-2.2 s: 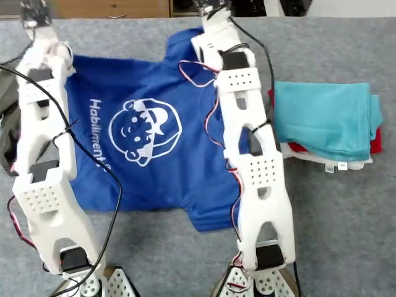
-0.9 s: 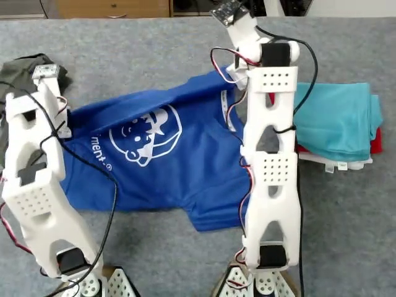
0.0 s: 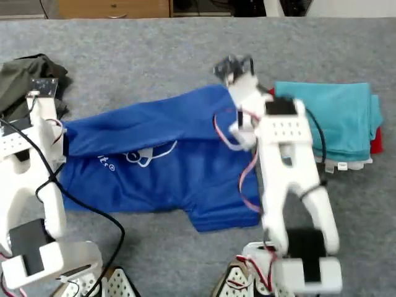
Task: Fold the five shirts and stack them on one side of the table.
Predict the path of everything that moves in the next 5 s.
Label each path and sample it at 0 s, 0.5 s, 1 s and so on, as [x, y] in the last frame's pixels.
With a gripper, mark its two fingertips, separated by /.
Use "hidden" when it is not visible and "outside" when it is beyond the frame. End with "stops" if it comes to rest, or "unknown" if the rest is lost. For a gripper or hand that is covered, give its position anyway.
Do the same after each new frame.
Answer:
blue T-shirt: [165, 160] [165, 166] [165, 170] stops
left gripper: [64, 155]/[61, 156] [61, 175]/[58, 177] [62, 194]/[59, 196] [62, 198]/[59, 200] [63, 201]/[59, 204] [57, 190]/[48, 196] [62, 182]/[53, 187] [80, 179]/[74, 182] [90, 177]/[86, 179] stops
right gripper: [242, 142]/[244, 139] [248, 188]/[251, 186] [254, 218]/[257, 216] [254, 221]/[256, 218] [254, 224]/[257, 219] [251, 221]/[256, 212] [236, 212]/[241, 203] [212, 201]/[216, 194] [200, 207]/[204, 202] [206, 217]/[209, 212] [212, 213]/[215, 209]

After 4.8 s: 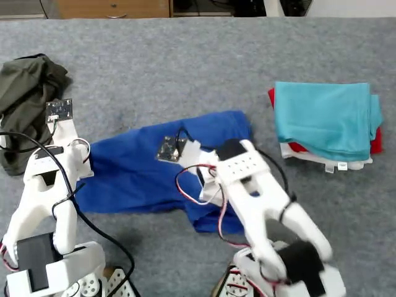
left gripper: [90, 177]/[86, 179] [90, 177]/[86, 179] [90, 177]/[86, 179] [77, 152]/[73, 153] [73, 148]/[69, 150] [65, 145]/[61, 147] [62, 177]/[59, 179] [55, 198]/[52, 201] [56, 184]/[52, 186] [64, 151]/[60, 153] [65, 135]/[58, 140]
right gripper: [210, 204]/[212, 200] [217, 226]/[219, 223] [218, 199]/[221, 196] [218, 123]/[222, 119] [231, 119]/[234, 116] [241, 107]/[244, 104] [245, 119]/[249, 115] [247, 137]/[251, 133] [246, 139]/[250, 135] [243, 133]/[246, 130] [242, 130]/[245, 127]

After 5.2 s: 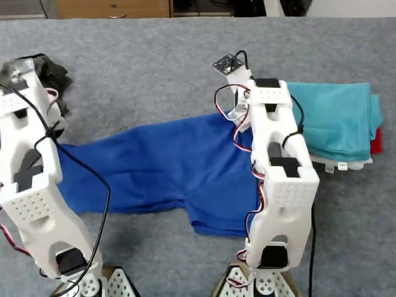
left gripper: [64, 134]/[54, 140] [78, 147]/[72, 151] [64, 146]/[59, 149] [50, 144]/[46, 146] [52, 133]/[48, 136] [47, 120]/[40, 124] [55, 142]/[48, 146] [65, 173]/[61, 177] [66, 183]/[62, 186] [67, 198]/[63, 201] [67, 202]/[63, 204]
right gripper: [242, 129]/[245, 127] [242, 129]/[245, 127] [239, 126]/[242, 123] [236, 122]/[239, 120] [250, 116]/[253, 114] [249, 104]/[256, 99] [246, 127]/[252, 122] [247, 157]/[251, 153] [251, 166]/[255, 162] [245, 210]/[247, 204] [234, 233]/[235, 221]

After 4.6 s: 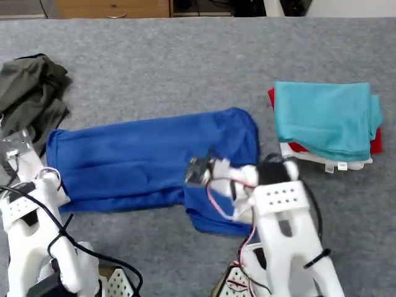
right gripper: [243, 222]/[245, 214] [232, 236]/[233, 222] [234, 232]/[235, 221] [237, 229]/[238, 219] [241, 229]/[241, 220] [244, 233]/[244, 219] [241, 236]/[242, 220] [236, 238]/[236, 222] [230, 240]/[230, 224] [225, 240]/[224, 229] [219, 236]/[219, 233]

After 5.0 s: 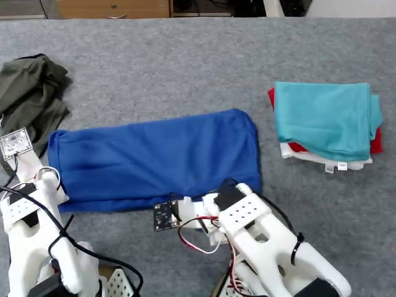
left gripper: [67, 202]/[63, 204] [67, 202]/[63, 204] [67, 202]/[63, 204] [67, 202]/[63, 204] [65, 203]/[61, 206] [60, 208]/[56, 211] [55, 213]/[50, 217] [54, 193]/[46, 198] [57, 171]/[45, 177] [59, 175]/[49, 180] [59, 178]/[54, 181]
right gripper: [219, 238]/[219, 234] [217, 221]/[218, 217] [211, 197]/[212, 193] [201, 169]/[203, 165] [199, 164]/[201, 159] [195, 171]/[198, 165] [191, 178]/[194, 171] [208, 172]/[212, 166] [227, 164]/[231, 160] stops

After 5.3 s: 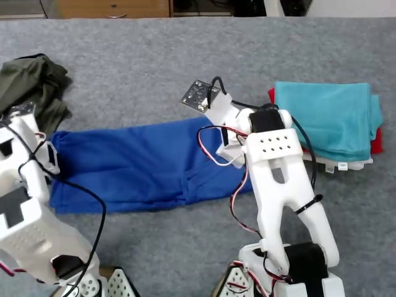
blue T-shirt: [155, 163] [157, 163] [169, 162] [190, 159] [202, 158] [206, 158] stops
left gripper: [58, 175]/[54, 178] [67, 175]/[63, 177] [100, 169]/[96, 170] [164, 167]/[160, 166] [216, 170]/[213, 168] [245, 166]/[241, 165] [257, 158]/[248, 157] [228, 143]/[218, 142] [173, 126]/[167, 126] [172, 124]/[167, 124] [168, 112]/[163, 112]
right gripper: [230, 163]/[233, 159] [230, 163]/[233, 159] [234, 160]/[237, 156] [255, 152]/[258, 149] [291, 143]/[295, 141] [317, 137]/[322, 137] [322, 136]/[327, 136] [292, 155]/[296, 154] [242, 188]/[246, 184] [254, 204]/[258, 200] [251, 144]/[255, 140]

